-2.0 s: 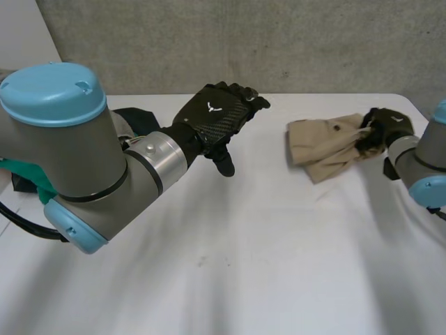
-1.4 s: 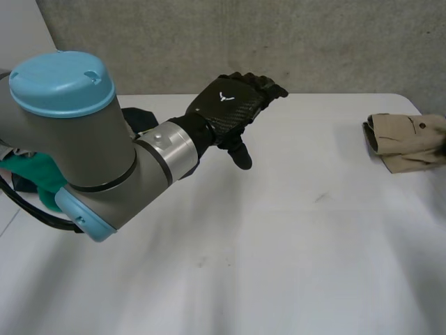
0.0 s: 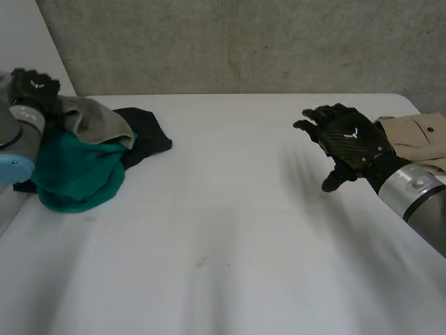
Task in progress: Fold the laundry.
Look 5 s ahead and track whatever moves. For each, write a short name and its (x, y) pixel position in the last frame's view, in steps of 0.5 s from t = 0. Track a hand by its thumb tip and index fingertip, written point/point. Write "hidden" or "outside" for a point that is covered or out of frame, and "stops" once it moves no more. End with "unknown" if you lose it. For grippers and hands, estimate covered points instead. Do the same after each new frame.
gray towel: (80, 120) (178, 178) (237, 213) (238, 214) (227, 189) (212, 154) (197, 119) (268, 200) (263, 208) (267, 207) (266, 193)
left robot hand: (53, 115)/(57, 85) (173, 159)/(190, 105) (200, 184)/(223, 124) (196, 193)/(219, 153) (199, 131)/(218, 94) (188, 82)/(203, 51) (178, 33)/(188, 8) (170, 205)/(178, 155) (238, 193)/(275, 138) (246, 185)/(271, 151) (223, 170)/(241, 142)
right robot hand: (326, 188)/(295, 125) (352, 182)/(330, 119) (349, 210)/(323, 151) (326, 239)/(297, 182) (329, 211)/(310, 159) (305, 179)/(296, 142) (280, 147)/(283, 126) (333, 157)/(322, 133) (333, 206)/(314, 180) (349, 196)/(332, 170) (352, 186)/(336, 160)

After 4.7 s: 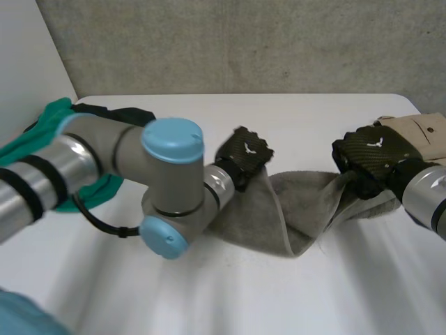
gray towel: (268, 207) (264, 184) (259, 161) (263, 154) (270, 163) (271, 173) (279, 204) (281, 191) (282, 180) (310, 184) (285, 184)
left robot hand: (249, 181)/(270, 156) (206, 162)/(223, 132) (163, 142)/(175, 109) (137, 132)/(146, 97) (138, 142)/(145, 111) (137, 166)/(147, 139) (138, 199)/(151, 173) (150, 173)/(162, 134) (157, 161)/(170, 106) (147, 170)/(163, 108) (127, 161)/(141, 101)
right robot hand: (355, 192)/(339, 166) (350, 182)/(333, 156) (345, 172)/(328, 147) (348, 183)/(336, 155) (366, 204)/(360, 176) (388, 197)/(376, 180) (411, 200)/(394, 184) (415, 198)/(398, 164) (418, 203)/(402, 158) outside (213, 193)/(190, 171)

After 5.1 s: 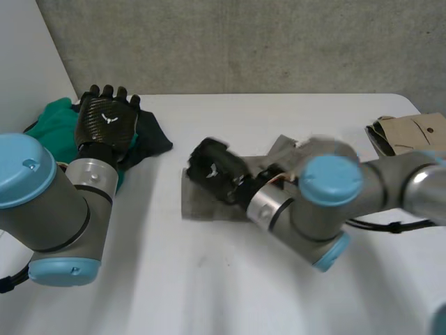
gray towel: (277, 184) (277, 184) (277, 184) (267, 183) (252, 187) (247, 188) (270, 193) (272, 200) (257, 202) stops
left robot hand: (122, 159)/(136, 100) (137, 163)/(151, 94) (141, 173)/(154, 108) (138, 173)/(151, 109) (158, 159)/(173, 92) (185, 182)/(202, 123) (189, 200)/(207, 138) (183, 185)/(199, 116) (199, 188)/(214, 123) (236, 218)/(256, 162) (235, 202)/(268, 137)
right robot hand: (213, 193)/(190, 171) (316, 146)/(307, 98) (286, 174)/(276, 137) (253, 153)/(246, 131) (247, 171)/(229, 127) (283, 199)/(266, 162) (335, 200)/(322, 177) (307, 199)/(283, 159) (270, 204)/(242, 151) (290, 210)/(271, 160) (283, 229)/(259, 178)

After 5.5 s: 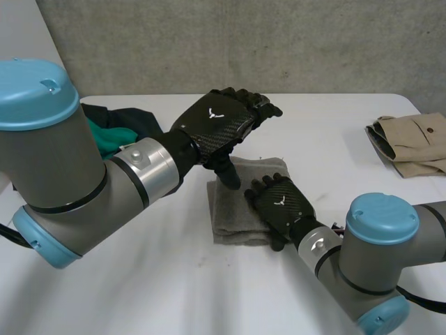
gray towel: (256, 201) (256, 190) (340, 128) (422, 94) (421, 123) stops
green towel: (71, 158) (71, 158) (71, 158) (71, 158) (71, 158) (72, 158) (72, 158) (122, 134) (237, 176) (291, 215) (292, 215)
left robot hand: (234, 186)/(280, 113) (232, 184)/(278, 110) (225, 171)/(269, 96) (219, 165)/(261, 88) (195, 164)/(230, 95) (138, 155)/(162, 105) (80, 145)/(94, 115) (138, 126)/(153, 94) (215, 156)/(242, 99) (231, 214)/(253, 150) (251, 229)/(269, 184)
right robot hand: (277, 247)/(247, 195) (277, 209)/(256, 171) (357, 132)/(347, 103) (436, 104)/(435, 73) (419, 149)/(419, 110) (380, 161)/(370, 112) (342, 172)/(320, 114) (342, 169)/(322, 107) (357, 171)/(340, 109) (338, 185)/(309, 135) (313, 181)/(288, 150)

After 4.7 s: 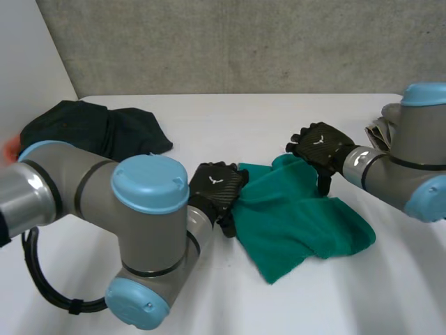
green towel: (291, 215) (293, 214) (280, 124) (261, 140) (262, 167) (276, 157) (281, 154) (261, 176) (258, 174) (256, 172) (254, 171)
left robot hand: (231, 234)/(246, 174) (265, 225)/(284, 191) (220, 125)/(242, 84) (185, 148)/(207, 101) (183, 219)/(195, 173) (189, 232)/(191, 196) (161, 163)/(166, 139) (163, 146)/(171, 121) (164, 161)/(173, 133) (165, 175)/(174, 144) (165, 192)/(176, 158)
right robot hand: (323, 192)/(288, 148) (307, 173)/(288, 151) (343, 98)/(330, 66) (345, 125)/(329, 90) (339, 136)/(317, 98) (348, 102)/(325, 58) (363, 109)/(344, 74) (349, 153)/(336, 129) (351, 180)/(339, 155) (354, 206)/(341, 181) (363, 214)/(349, 190)

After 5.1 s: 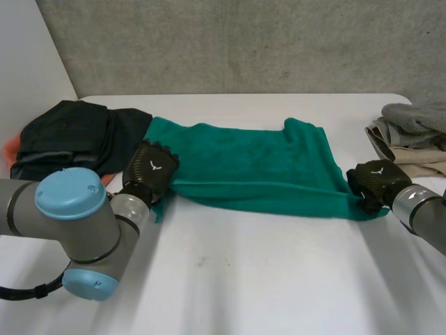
green towel: (254, 171) (254, 171) (254, 172) (264, 205) (268, 147) (266, 96) (260, 184) (270, 215) (268, 181) (267, 190) (267, 190)
left robot hand: (164, 196)/(177, 161) (136, 221)/(134, 170) (164, 203)/(164, 181) (141, 248)/(148, 228) (140, 121)/(149, 98) (140, 101)/(148, 75) (163, 223)/(174, 200) (165, 236)/(177, 216) (176, 155)/(185, 135) (172, 160)/(186, 125) (163, 185)/(180, 138)
right robot hand: (367, 210)/(352, 187) (371, 214)/(355, 191) (368, 219)/(352, 195) (423, 262)/(391, 233) (416, 130)/(398, 101) (407, 107)/(392, 76) (406, 222)/(382, 193) (427, 228)/(400, 202) (377, 152)/(365, 125) (378, 173)/(360, 126) (403, 205)/(385, 177)

